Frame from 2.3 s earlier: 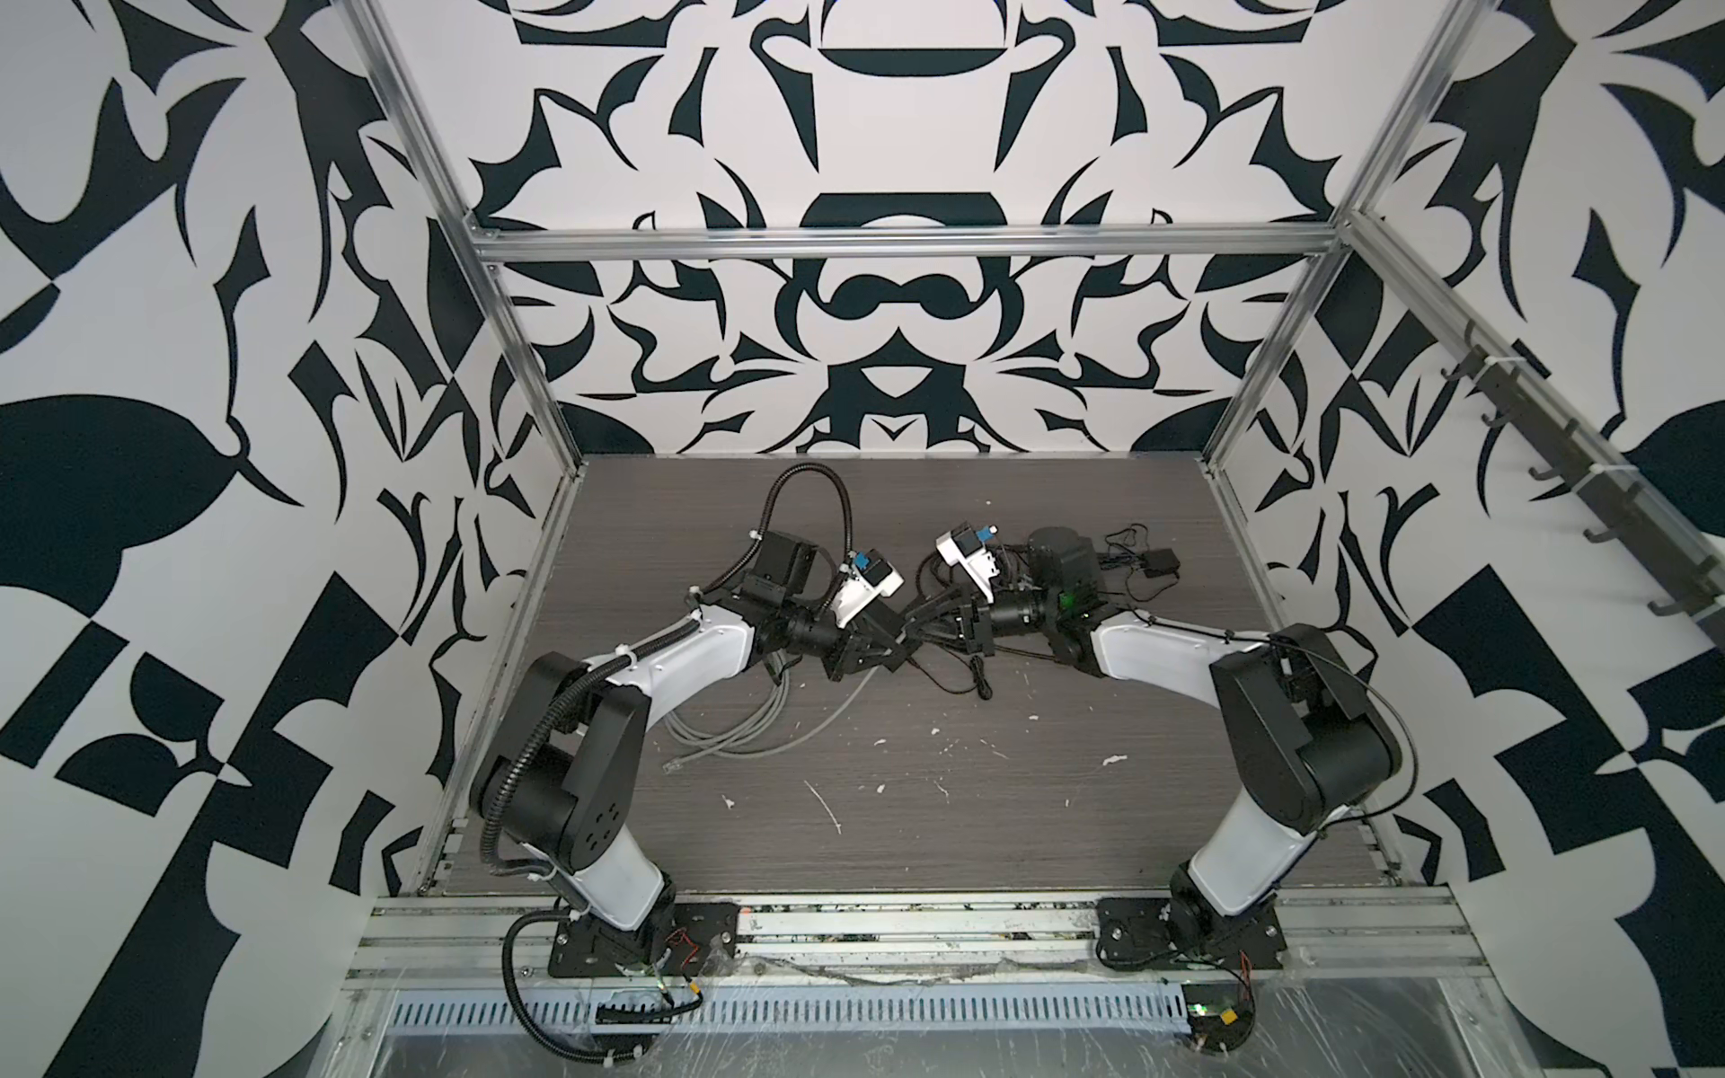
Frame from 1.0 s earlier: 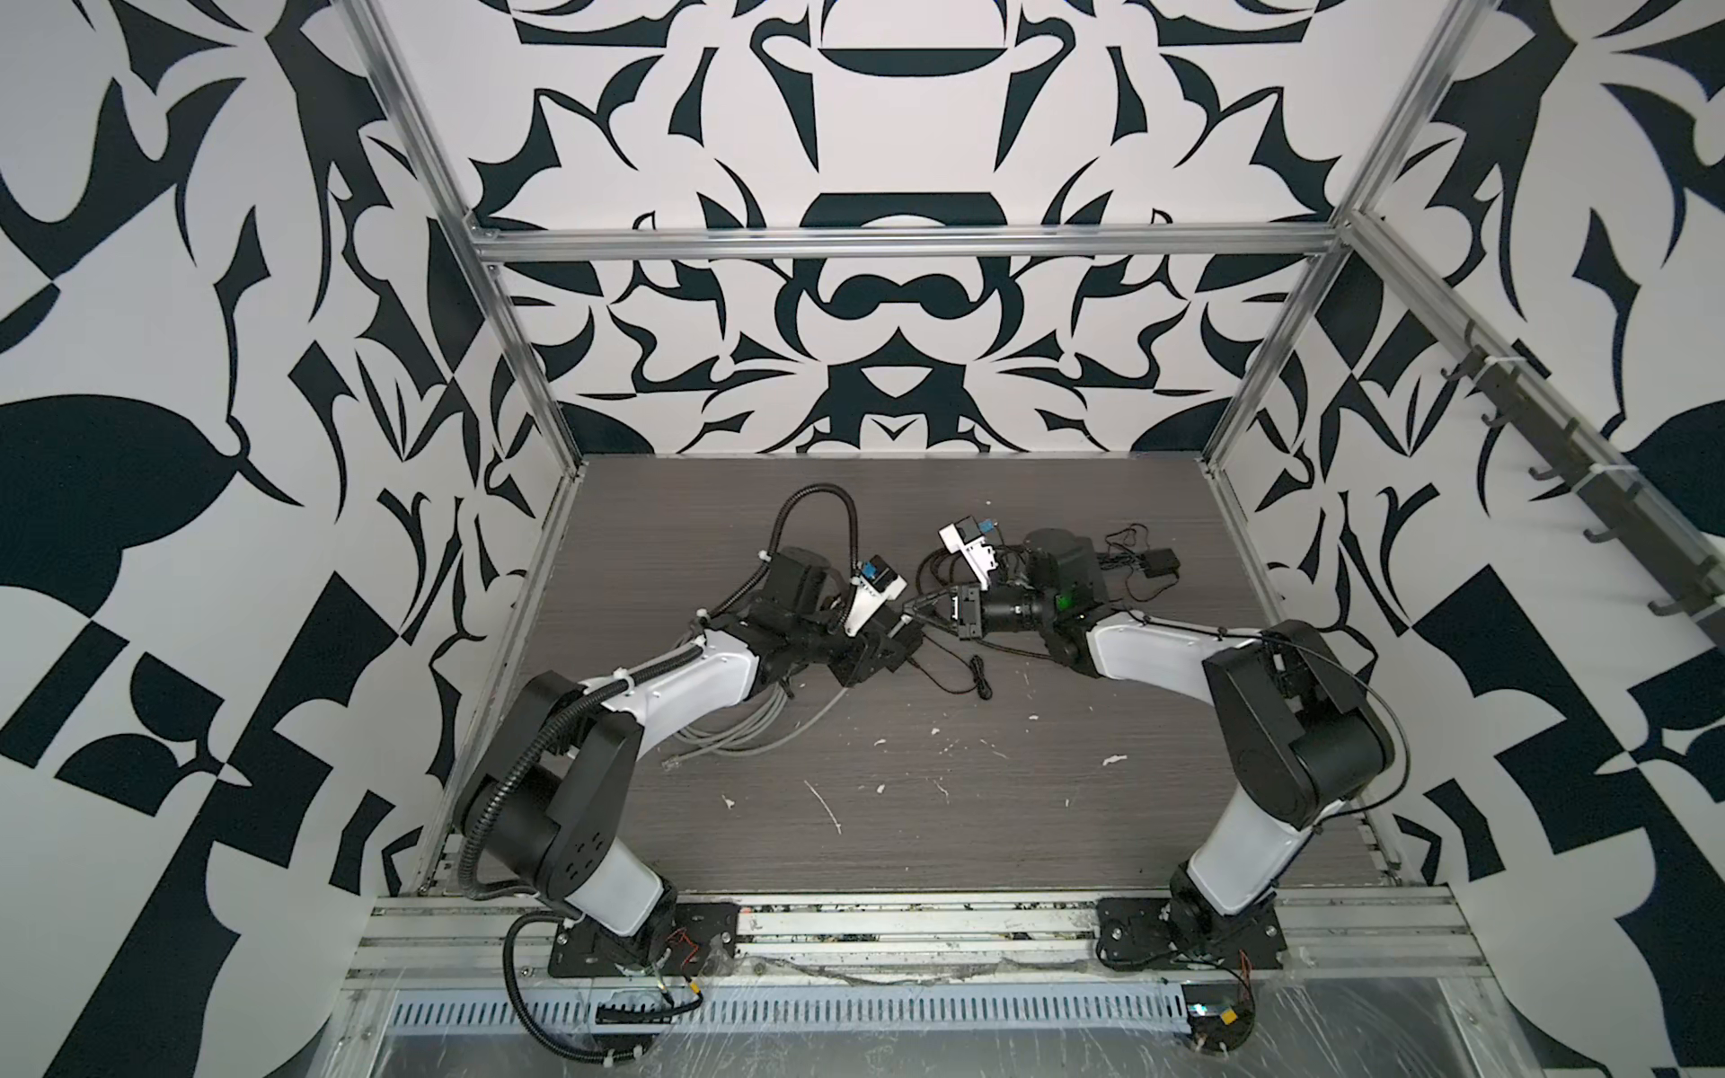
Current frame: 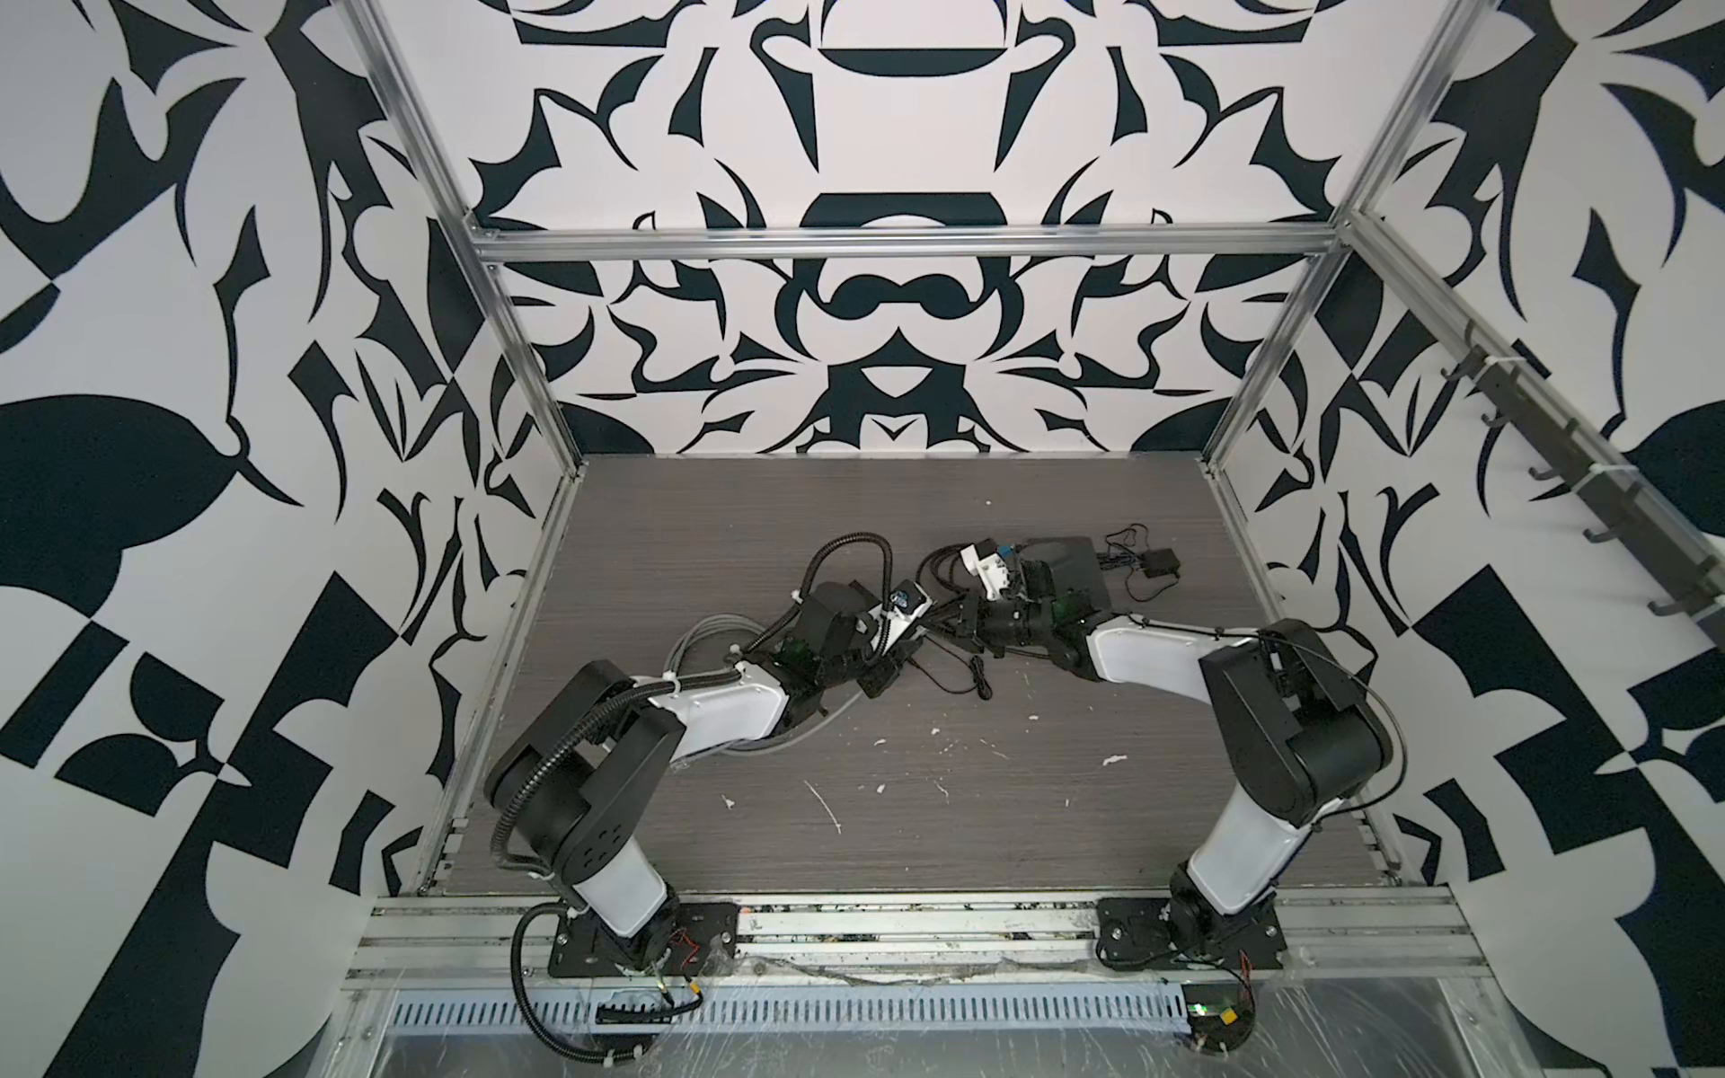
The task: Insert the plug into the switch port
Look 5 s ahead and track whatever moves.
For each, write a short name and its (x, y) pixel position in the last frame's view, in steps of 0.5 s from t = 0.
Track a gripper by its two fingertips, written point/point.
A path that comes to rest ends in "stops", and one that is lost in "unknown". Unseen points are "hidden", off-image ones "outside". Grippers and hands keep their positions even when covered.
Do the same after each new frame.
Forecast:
robot's left gripper: (903, 628)/(917, 645) (913, 631)/(918, 637) (913, 637)/(915, 640) (907, 643)/(909, 646) (907, 650)/(909, 653) (909, 654)/(910, 657) (904, 654)/(905, 657) (903, 648)/(904, 651) (889, 638)/(891, 640) (840, 648)/(843, 649) (841, 655)/(844, 656)
robot's right gripper: (921, 623)/(923, 625) (921, 621)/(922, 623) (921, 623)/(929, 629) (944, 611)/(957, 617) (939, 630)/(950, 633) (950, 618)/(962, 620) (948, 621)/(960, 623) (941, 628)/(952, 629) (947, 647)/(961, 647) (917, 605)/(934, 601) (887, 593)/(905, 583)

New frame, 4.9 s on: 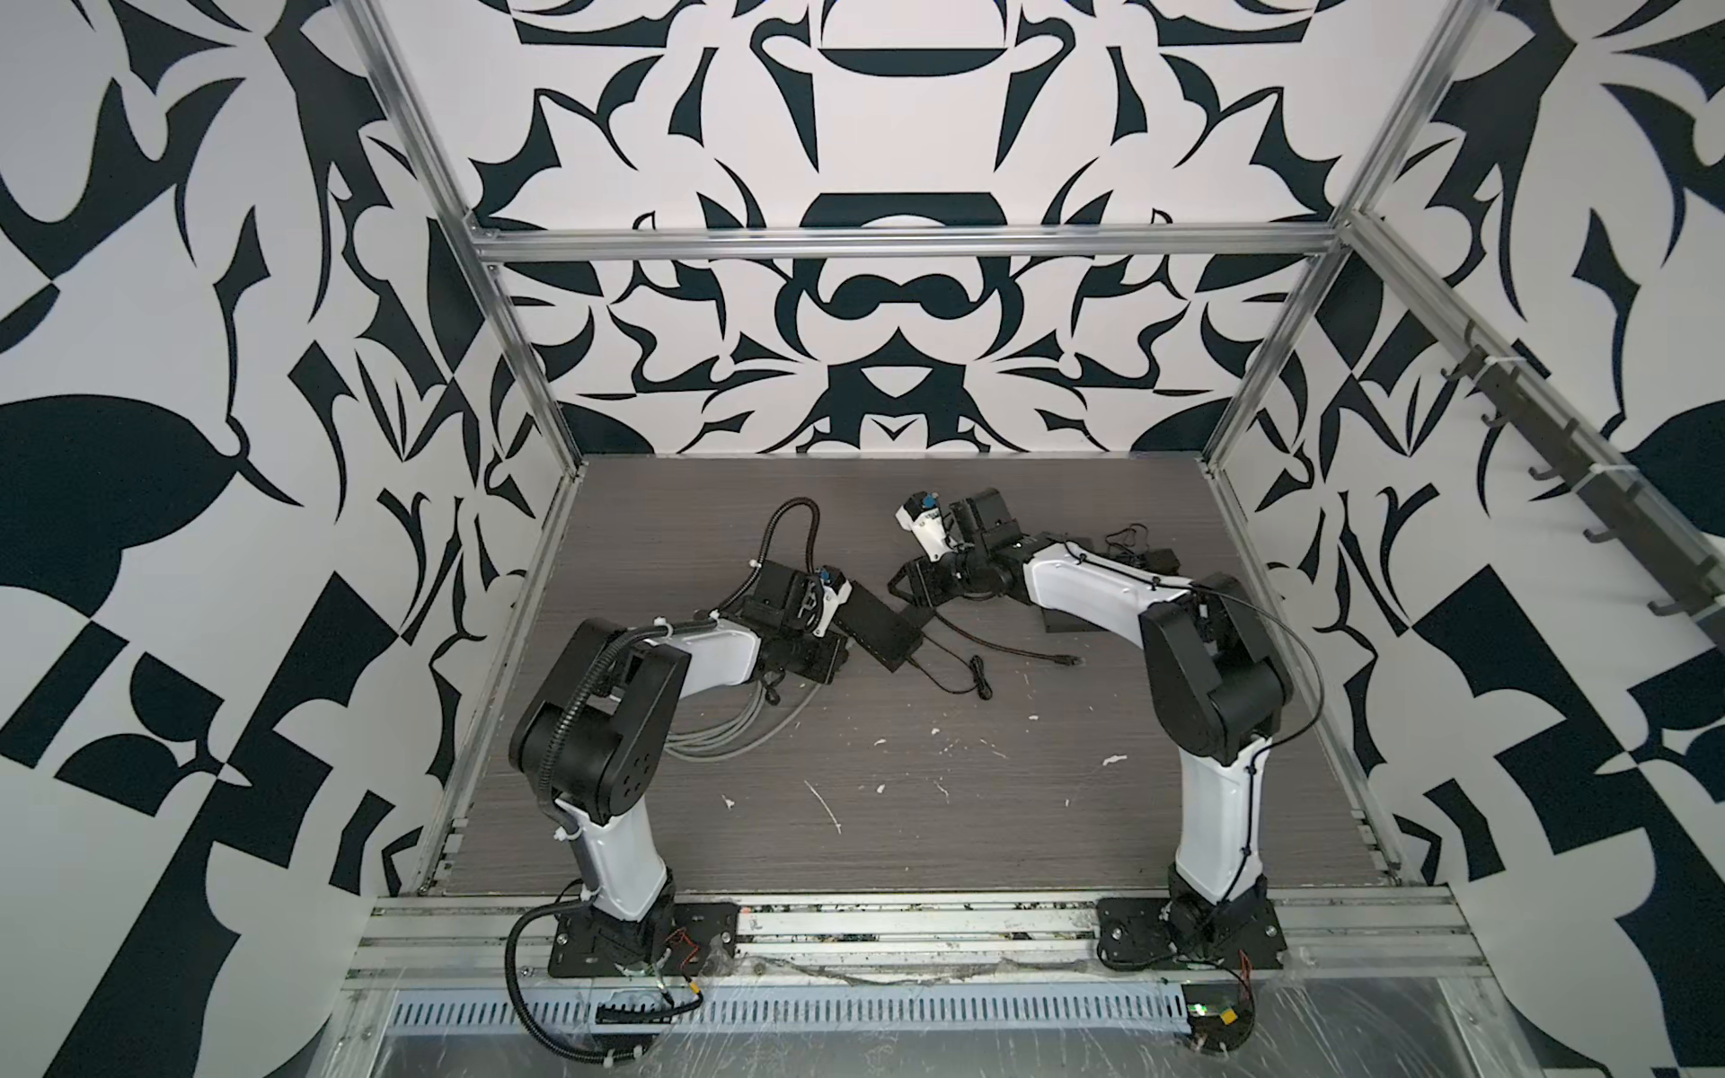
black network switch: (879, 628) (879, 628) (881, 628) (884, 632) (887, 636) (887, 636) (887, 636) (867, 623) (862, 620) (856, 628) (836, 632)
grey ethernet cable: (722, 693) (722, 693) (722, 693) (722, 693) (722, 693) (722, 693) (722, 693) (714, 688) (708, 685) (703, 688) (678, 672)
robot's left gripper: (841, 655)/(843, 656) (842, 651)/(845, 652) (845, 650)/(847, 651) (849, 653)/(852, 654) (853, 657)/(855, 659) (853, 657)/(856, 658) (853, 657)/(856, 658) (837, 641)/(842, 643) (802, 611)/(827, 615) (783, 598)/(810, 598) (773, 598)/(801, 596)
robot's right gripper: (889, 588)/(907, 580) (879, 608)/(897, 596) (870, 615)/(884, 602) (875, 623)/(883, 611) (875, 629)/(882, 616) (875, 635)/(879, 621) (876, 636)/(878, 621) (861, 612)/(872, 602) (858, 593)/(881, 581) (830, 640)/(861, 612) (805, 636)/(839, 619)

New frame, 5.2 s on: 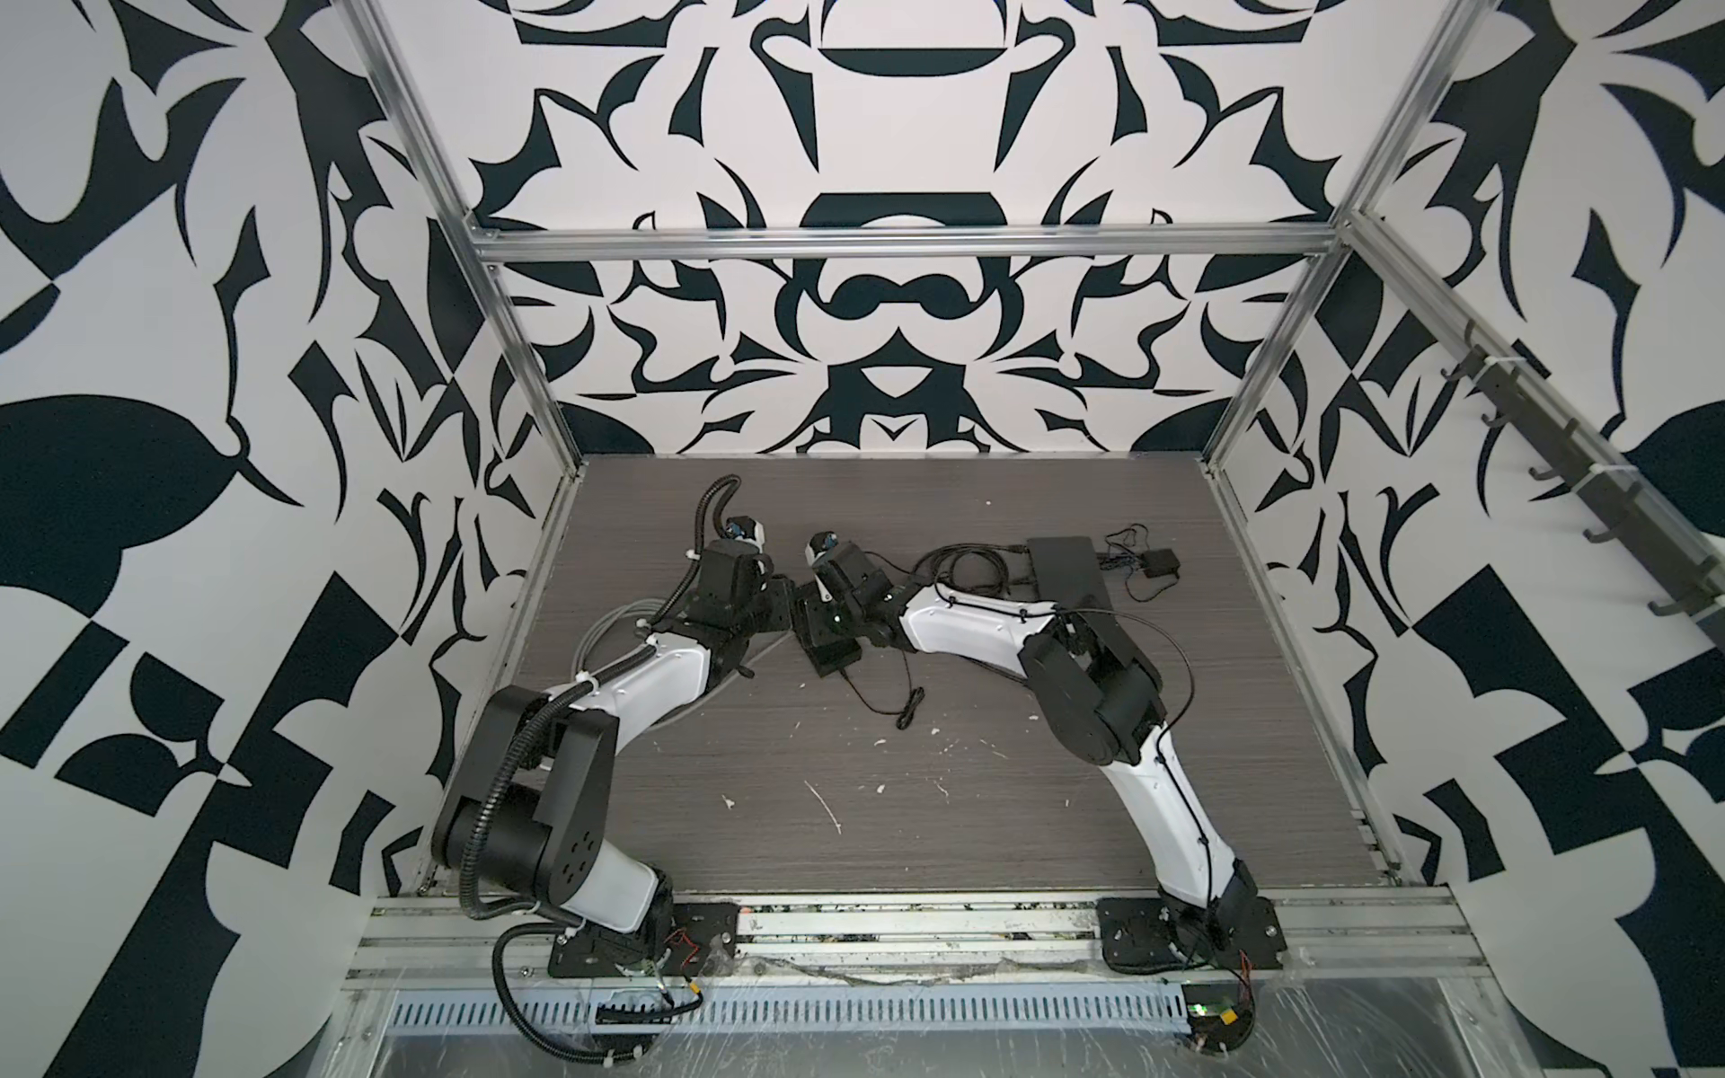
black network switch: (825, 631) (841, 596) (853, 602) stops
grey ethernet cable: (663, 660) (650, 623) stops
small black power adapter: hidden (900, 617) (907, 617) (912, 619) (914, 639) (916, 687) (914, 712) stops
robot's left gripper: (767, 590)/(795, 587) (776, 595)/(803, 592) (781, 596)/(807, 594) (782, 598)/(809, 595) (783, 597)/(809, 594) (785, 595)/(811, 591) (787, 598)/(812, 593) (730, 583)/(792, 568) (634, 602)/(704, 588) (623, 635)/(690, 623) (622, 618)/(689, 606)
robot's right gripper: (795, 620)/(832, 611) (819, 583)/(856, 581) (833, 578)/(870, 577) (854, 598)/(899, 585) (890, 650)/(931, 637) (889, 706)/(927, 699) (913, 681)/(950, 677) (975, 621)/(1035, 611) (1055, 633)/(1124, 629) (1063, 625)/(1131, 619) (1078, 630)/(1143, 626)

